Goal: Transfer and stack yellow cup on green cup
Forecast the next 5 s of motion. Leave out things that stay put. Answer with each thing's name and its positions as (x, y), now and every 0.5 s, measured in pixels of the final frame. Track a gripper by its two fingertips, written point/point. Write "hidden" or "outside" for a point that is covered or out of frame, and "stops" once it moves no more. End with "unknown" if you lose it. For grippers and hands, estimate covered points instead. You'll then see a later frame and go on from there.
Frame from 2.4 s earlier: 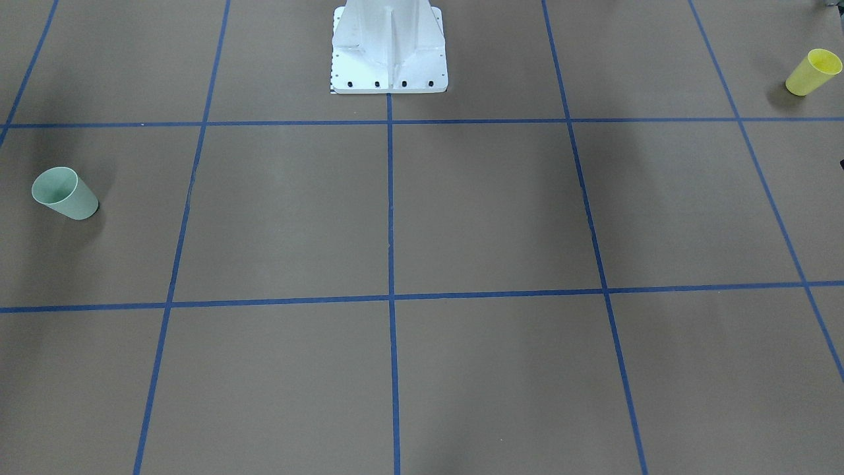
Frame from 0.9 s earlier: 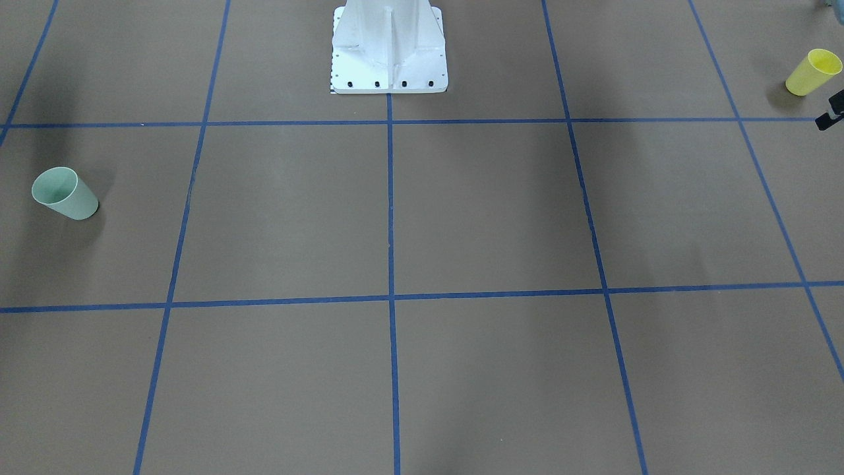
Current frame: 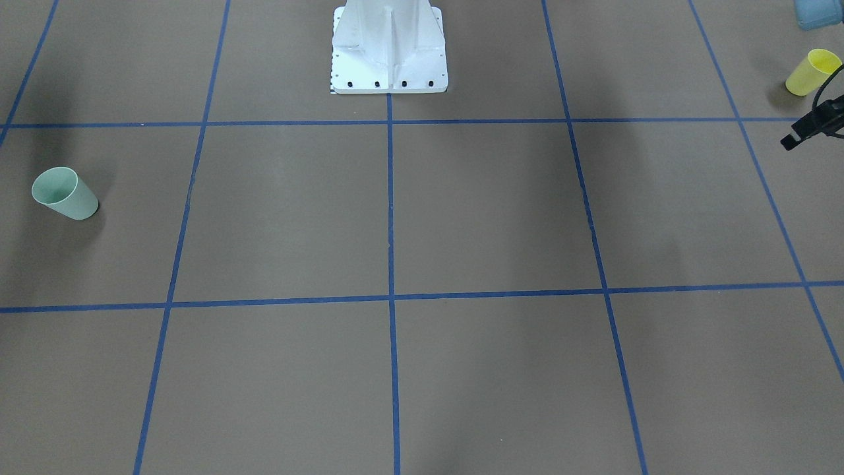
robot's left gripper: (820, 135)/(784, 148) (795, 139)/(772, 167) (783, 127)/(773, 163) (781, 102)/(781, 139) (785, 69)/(795, 105) (784, 61)/(797, 94) (791, 62)/(805, 94) (782, 60)/(795, 91) (790, 62)/(803, 93) (797, 63)/(809, 94) (805, 65)/(817, 95)

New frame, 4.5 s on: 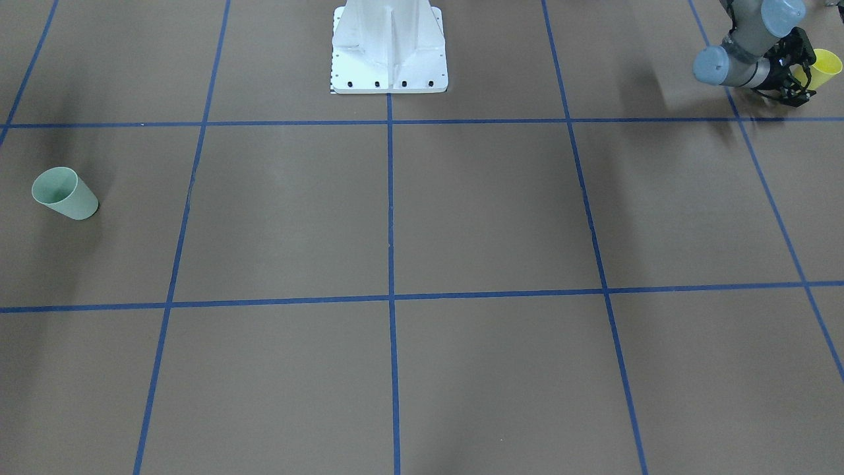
yellow cup: (814, 73) (820, 71) (826, 82) (833, 125) (839, 167) (784, 208) (656, 247) (535, 271) (449, 232) (440, 196) (433, 190)
robot's left gripper: (798, 63)/(810, 94) (806, 65)/(817, 95) (840, 56)/outside outside (838, 140)/(830, 168) outside/(825, 246) (710, 297)/(671, 311) (539, 293)/(493, 288) (459, 260)/(418, 243) (441, 228)/(412, 199) (439, 214)/(416, 183)
robot's right gripper: outside outside outside outside outside outside (3, 194)/outside (8, 197)/outside (14, 201)/outside (34, 205)/outside (77, 208)/(23, 225)

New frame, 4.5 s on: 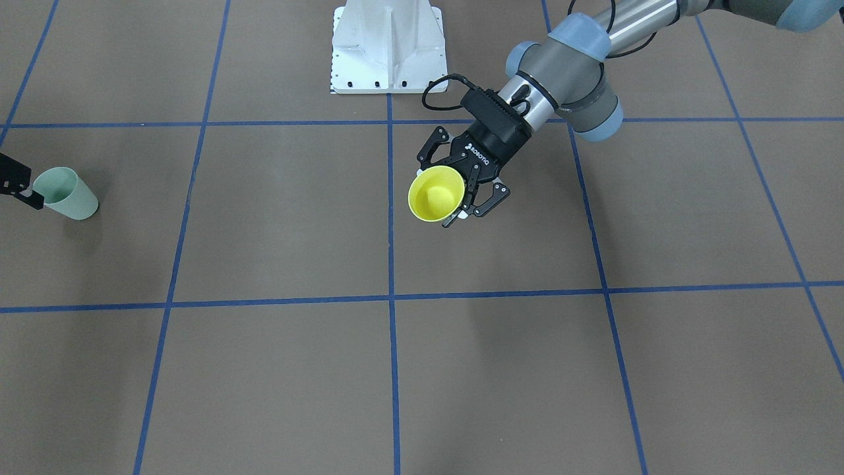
yellow cup: (439, 193) (432, 190) (425, 187) (417, 180) (406, 168) (396, 153) (387, 143) (380, 137) (375, 132) (372, 127) (368, 123)
robot's left gripper: (443, 225)/(414, 196) (438, 215)/(415, 184) (430, 220)/(409, 190) (417, 213)/(400, 184) (411, 204)/(395, 174) (395, 185)/(381, 155) (386, 173)/(374, 143) (379, 168)/(368, 138) (372, 161)/(361, 131) (367, 156)/(357, 126) (363, 152)/(353, 122)
robot's right gripper: (36, 205)/outside (83, 208)/(29, 225) (146, 203)/(94, 218) (225, 182)/(175, 195) (277, 162)/(228, 176) (319, 144)/(272, 165) (354, 139)/(308, 164) (367, 132)/(324, 156) (368, 129)/(336, 148) (365, 129)/(344, 142) (359, 130)/(350, 135)

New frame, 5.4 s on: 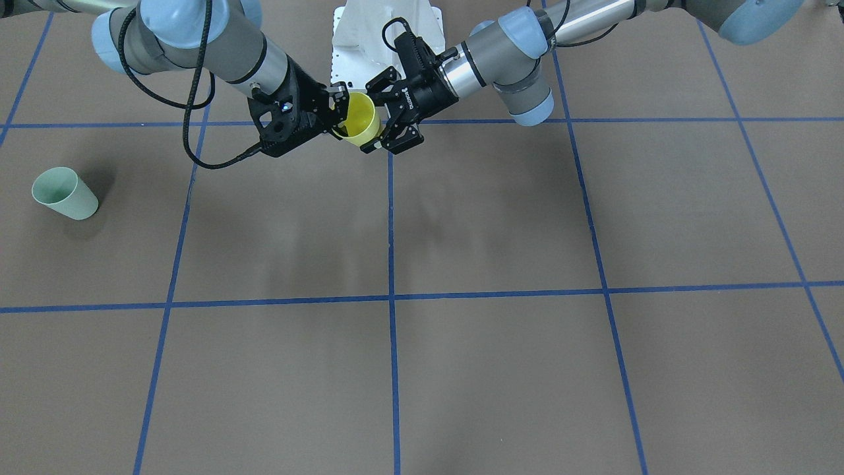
yellow cup: (361, 120) (328, 124) (245, 139) (155, 156) (65, 174) (39, 177) (38, 176) (36, 174) (57, 186) stops
robot's left gripper: (361, 147)/(351, 116) (364, 146)/(352, 106) (371, 151)/(357, 109) (390, 175)/(366, 134) (399, 183)/(373, 142) (400, 183)/(374, 143) (401, 184)/(375, 145) (402, 184)/(375, 145) (402, 185)/(376, 145) (447, 220)/(411, 184) (625, 310)/(571, 291)
robot's right gripper: (347, 131)/(343, 133) (313, 132)/(311, 133) (203, 151)/(200, 152) (60, 172)/(58, 172) (28, 177)/(26, 177) (20, 169)/(19, 168) (20, 171)/(18, 170) (22, 172)/(20, 171) (32, 173)/(9, 164) (38, 171)/outside (21, 184)/outside

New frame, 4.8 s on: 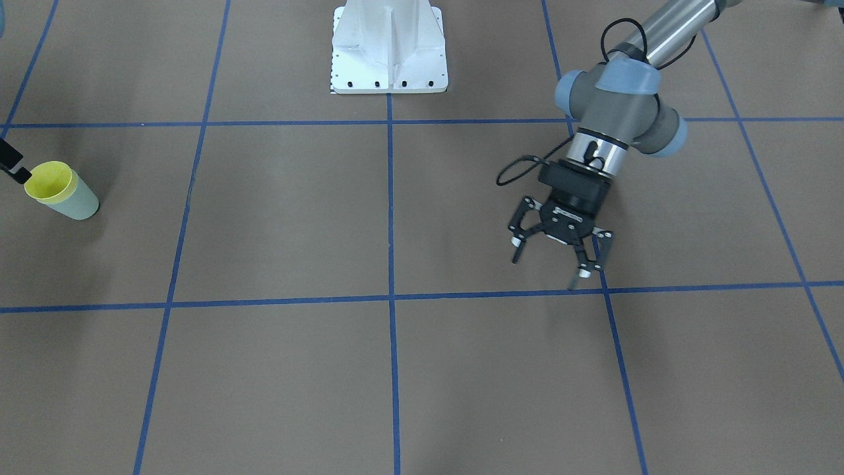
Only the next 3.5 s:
robot's left gripper: (564, 288)/(515, 263) (703, 307)/(643, 293) (801, 243)/(739, 235) outside/(783, 188) outside/(789, 175) outside/(800, 169) outside/(811, 173) outside/(811, 172)
robot's right gripper: (27, 180)/outside (12, 196)/outside outside outside outside outside outside outside

